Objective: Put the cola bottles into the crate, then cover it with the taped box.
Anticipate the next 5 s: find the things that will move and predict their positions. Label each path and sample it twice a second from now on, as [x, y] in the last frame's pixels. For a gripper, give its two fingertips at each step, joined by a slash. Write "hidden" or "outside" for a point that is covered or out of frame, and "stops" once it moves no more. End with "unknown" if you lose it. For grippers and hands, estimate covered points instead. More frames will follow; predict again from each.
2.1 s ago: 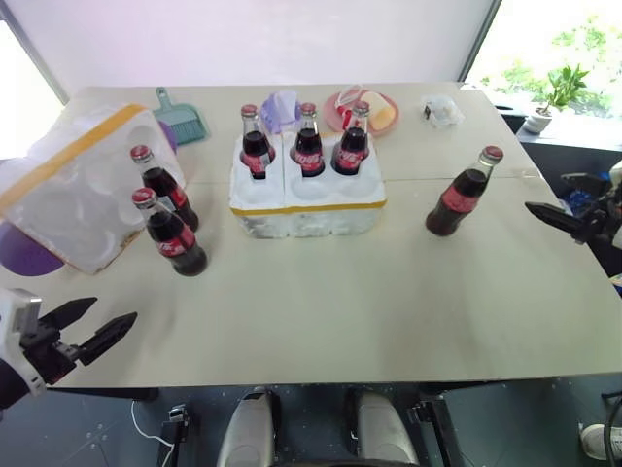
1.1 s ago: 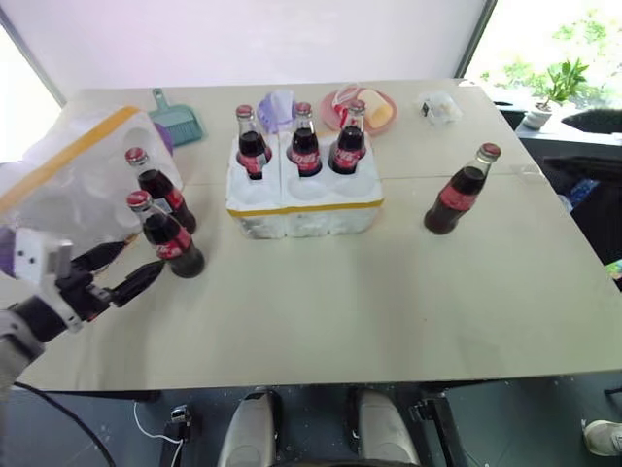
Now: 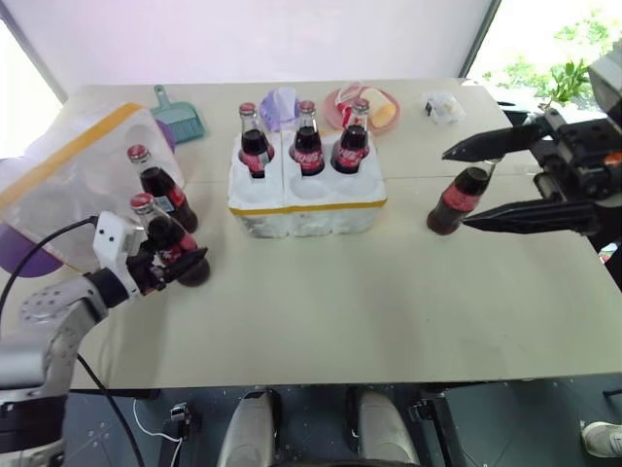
glass cola bottle: [173, 243] [235, 169] [316, 139] [326, 157] [319, 171] stops
glass cola bottle: [166, 192] [180, 187] [180, 187] [180, 187] [173, 189] [172, 189] [174, 189] [181, 175] [233, 147] [263, 146] [262, 164]
glass cola bottle: [462, 195] [478, 198] [478, 198] [478, 198] [471, 197] stops
white foam box with yellow tape: [80, 187] [95, 179] [95, 179] [95, 179] [86, 182] stops
left gripper: [170, 236]/[208, 249] [247, 174]/[279, 196] [319, 147]/[345, 161] [328, 163]/[353, 179] [265, 173]/[299, 195] [181, 195]/[218, 205] [163, 199]/[200, 198] [181, 176]/[215, 183] [237, 147]/[264, 162] [268, 149]/[292, 165] [259, 154]/[284, 170]
right gripper: [441, 157]/[461, 222] [436, 166]/[449, 227] [428, 173]/[433, 231] [420, 170]/[418, 225] [411, 168]/[406, 220] [399, 165]/[396, 215] [390, 161]/[388, 212] [390, 161]/[386, 211] [392, 159]/[384, 206] [394, 159]/[383, 205] [403, 162]/[390, 206]

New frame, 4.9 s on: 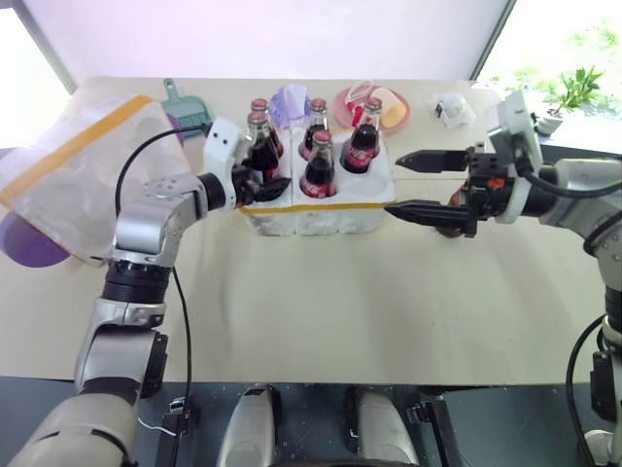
glass cola bottle: [262, 161] [260, 173] [259, 174] [259, 174] [258, 174] [257, 174] [256, 174] stops
glass cola bottle: [470, 197] [470, 197] [470, 197] [470, 197] [449, 162] [426, 124] [383, 128] [370, 156] [360, 171] stops
left gripper: [266, 166]/[291, 180] [237, 122]/[266, 143] [272, 212]/[287, 254] [284, 209]/[303, 250] [277, 203]/[299, 242] [268, 198]/[293, 235] [261, 192]/[288, 227] [259, 184]/[287, 221] [179, 189]/[210, 231] [35, 199]/[76, 246] outside
right gripper: [395, 162]/[383, 207] [427, 162]/[409, 203] [496, 219]/[463, 243] [507, 199]/[467, 206] [470, 163]/[434, 170] [431, 125]/[397, 134] [380, 130]/[351, 141] [370, 150]/[341, 173] [398, 142]/[377, 178] [433, 123]/[426, 168] [425, 119]/[422, 167]

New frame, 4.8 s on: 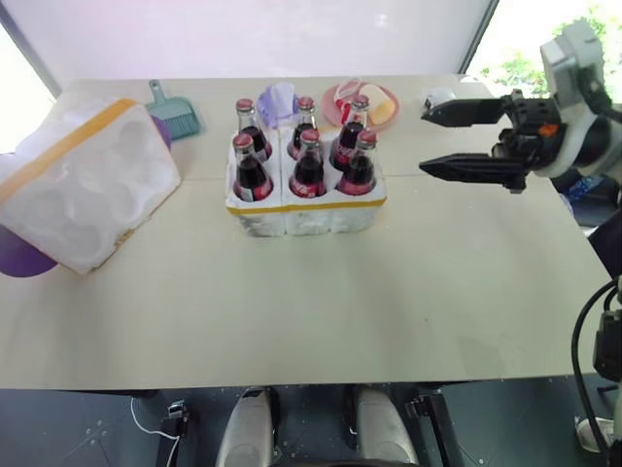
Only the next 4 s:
white foam box with yellow tape: [76, 184] [76, 184] [75, 181] [97, 95] [217, 44] [301, 90] [311, 125] [312, 137] [318, 142]
left gripper: outside [5, 233]/[46, 264] [7, 236]/[38, 255] [31, 157]/[51, 169] [133, 85]/[142, 96] [200, 93]/[203, 104] [191, 126]/[199, 143] [150, 174]/[173, 205] [129, 191]/[153, 222]
right gripper: [421, 118]/[419, 165] [432, 121]/[429, 171] [438, 121]/[432, 173] [444, 129]/[433, 176] [453, 135]/[437, 178] [457, 137]/[438, 175] [456, 142]/[437, 179] [457, 152]/[439, 191] [457, 160]/[440, 197]

